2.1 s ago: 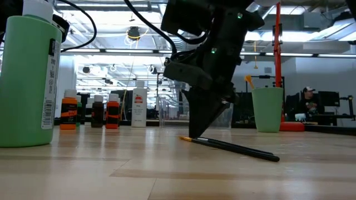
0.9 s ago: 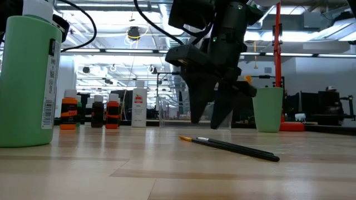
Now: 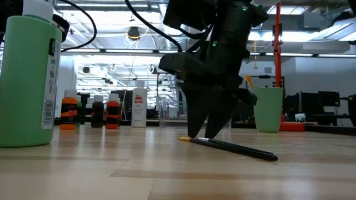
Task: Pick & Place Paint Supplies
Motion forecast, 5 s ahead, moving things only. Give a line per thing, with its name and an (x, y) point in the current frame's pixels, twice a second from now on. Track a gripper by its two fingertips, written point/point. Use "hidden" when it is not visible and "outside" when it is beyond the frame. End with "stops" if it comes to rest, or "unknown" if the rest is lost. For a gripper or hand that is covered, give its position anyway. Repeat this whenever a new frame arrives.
black paintbrush with silver ferrule: (233, 146) (234, 146) (246, 136) (259, 126) (222, 127) (174, 130) (150, 131) (133, 132) (128, 132) (125, 132) (125, 132)
robot's right gripper: (199, 143)/(213, 144) (208, 147)/(215, 147) (225, 147)/(226, 147) (228, 114)/(228, 114) (225, 48)/(225, 49) (233, 47)/(233, 47) (197, 109)/(207, 111) (142, 117)/(156, 120) (137, 139)/(150, 138) (148, 136)/(149, 136) (125, 113)/(137, 117)

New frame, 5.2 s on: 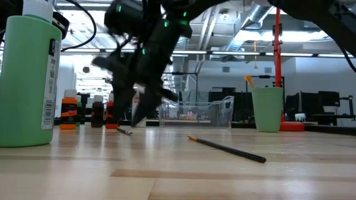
black paintbrush with silver ferrule: (125, 132) (130, 132) (135, 132) (165, 119) (195, 92) (225, 69) (264, 56) (284, 71) (286, 80) (297, 103) (329, 134)
robot's right gripper: (119, 123)/(134, 126) (132, 135)/(141, 136) (155, 138)/(155, 138) (192, 114)/(192, 114) (221, 77)/(221, 77) (252, 60)/(252, 60) (291, 42)/(291, 42) (313, 59)/(313, 59) (310, 66)/(310, 66) (307, 67)/(309, 67) (304, 68)/(309, 69)

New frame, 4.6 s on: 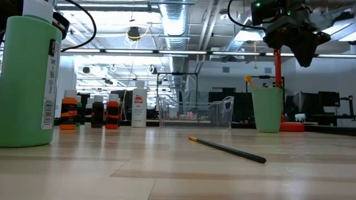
black paintbrush with silver ferrule: (300, 108) (331, 135) (338, 135) (338, 135) (338, 135) (338, 135) (338, 135) (338, 135) (335, 135) (320, 137) (305, 138)
robot's right gripper: (304, 68)/(306, 68) (303, 69)/(309, 69) (306, 106)/(314, 106) (307, 120)/(315, 119) (302, 125)/(311, 124) (291, 112)/(300, 112) (289, 91)/(299, 92) (310, 116)/(318, 116) (314, 135)/(315, 135) (285, 129)/(285, 129) (275, 120)/(284, 122)

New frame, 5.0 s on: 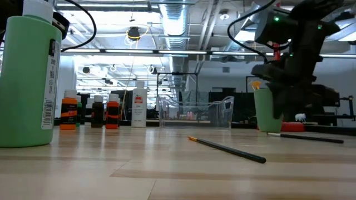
black paintbrush with silver ferrule: (305, 138) (288, 139) (280, 139) (277, 139) (277, 139) (275, 132) (273, 112) (273, 86) (273, 60) (277, 72) (274, 99)
robot's right gripper: (275, 120)/(284, 122) (248, 129)/(258, 131) (235, 139)/(244, 140) (225, 127)/(235, 130) (237, 144)/(244, 144) (243, 140)/(244, 140) (225, 80)/(225, 80) (251, 31)/(251, 31) (271, 38)/(271, 38) (280, 52)/(280, 52) (277, 59)/(279, 59)

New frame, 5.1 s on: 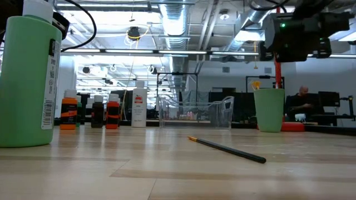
black paintbrush with gold ferrule: (227, 149) (227, 149) (227, 149) (227, 149) (227, 149) (227, 149) (259, 143) (221, 69) (252, 40) (264, 55) (268, 77)
robot's right gripper: (276, 61)/(280, 61) (242, 45)/(253, 45) (203, 65)/(214, 76) (183, 103)/(199, 105) (182, 128)/(198, 129) (189, 148)/(202, 147) (196, 140)/(197, 140) (179, 49)/(179, 49) (238, 13)/(238, 13) (261, 37)/(261, 37) (260, 50)/(260, 50)

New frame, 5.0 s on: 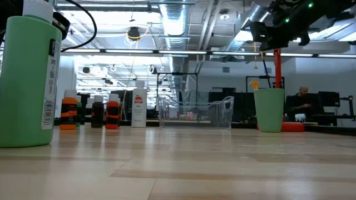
black paintbrush with gold ferrule: (268, 77) (266, 87) (264, 96) (263, 103) stops
robot's right gripper: (260, 50)/(260, 50) (258, 50)/(262, 51) (244, 36)/(253, 38) (239, 16)/(246, 22) (233, 16)/(238, 22) (229, 17)/(234, 25) (230, 12)/(235, 21) outside/(230, 8) outside outside outside

